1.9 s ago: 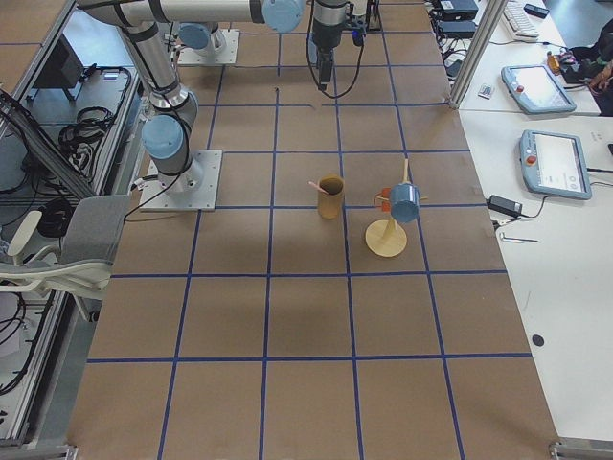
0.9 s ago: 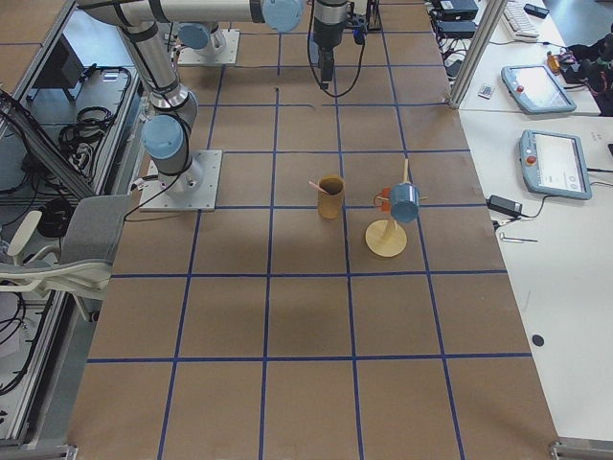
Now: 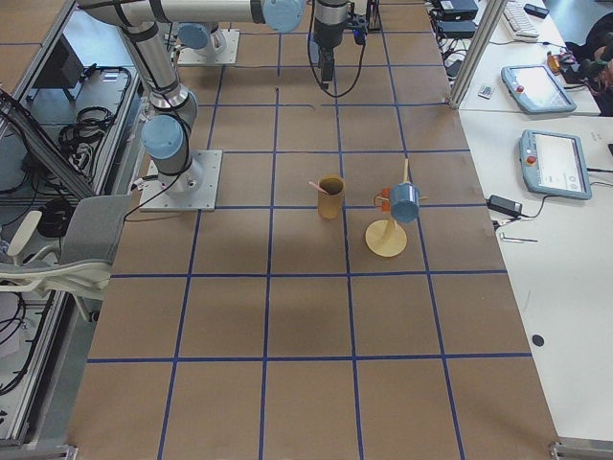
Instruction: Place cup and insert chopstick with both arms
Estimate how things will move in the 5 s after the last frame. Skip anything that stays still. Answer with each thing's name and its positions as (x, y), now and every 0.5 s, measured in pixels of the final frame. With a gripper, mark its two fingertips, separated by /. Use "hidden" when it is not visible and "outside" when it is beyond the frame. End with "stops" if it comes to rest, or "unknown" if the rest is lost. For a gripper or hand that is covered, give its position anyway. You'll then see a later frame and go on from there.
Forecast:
robot's left gripper: outside outside outside (321, 8)/(324, 20) (315, 20)/(319, 32) (314, 30)/(317, 40) (315, 41)/(316, 43) (327, 42)/(327, 43) (329, 66)/(329, 66) (329, 82)/(330, 83) (329, 91)/(329, 91)
robot's right gripper: (322, 69)/(324, 89) (322, 69)/(324, 89) (322, 69)/(324, 89) (322, 70)/(324, 89) (322, 70)/(324, 89) (322, 74)/(324, 93) (318, 86)/(321, 104) (313, 113)/(322, 133) (301, 143)/(317, 161) (300, 160)/(318, 178) (294, 174)/(310, 193)

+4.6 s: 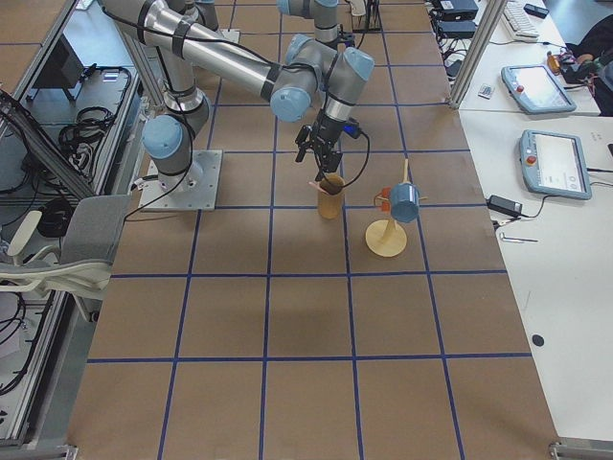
pink chopstick: (325, 192) (325, 192) (325, 192) (325, 192) (325, 193) (325, 190) (326, 184) (326, 177) (323, 167) (321, 156) (325, 129)
robot's left gripper: (329, 85)/(329, 85) (329, 92)/(329, 92) (335, 83)/(335, 84) (333, 74)/(334, 75) (328, 77)/(328, 78) (327, 80)/(327, 80) (326, 81)/(326, 81) (332, 70)/(332, 76) (342, 33)/(345, 44) outside/(338, 1) outside
robot's right gripper: (299, 163)/(317, 180) (293, 177)/(307, 195) (293, 183)/(302, 194) (298, 183)/(305, 193) (302, 187)/(304, 190) (304, 185)/(306, 187) (307, 177)/(309, 179) (305, 168)/(306, 170) (298, 160)/(299, 162) (296, 147)/(298, 150) (301, 128)/(302, 130)

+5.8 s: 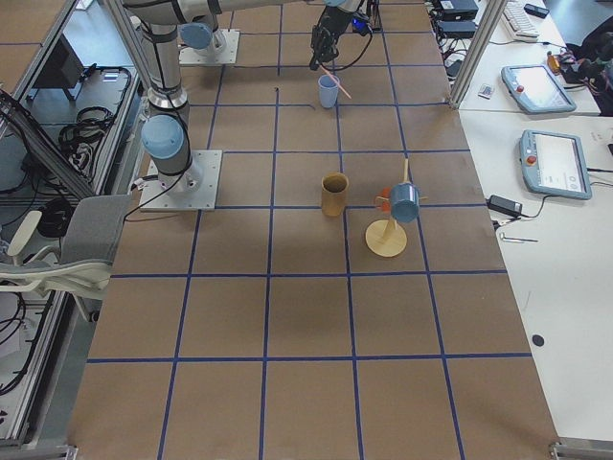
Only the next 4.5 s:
pink chopstick: (334, 80) (331, 63) (326, 64) (321, 65) (321, 67) stops
robot's right gripper: (311, 69)/(312, 71) (310, 51)/(311, 52) (303, 45)/(304, 47) (299, 49)/(300, 50) (298, 50)/(299, 52) (297, 44)/(300, 56) (303, 42)/(307, 55) (332, 57)/(335, 77) (348, 82)/(352, 102) (342, 81)/(346, 100)

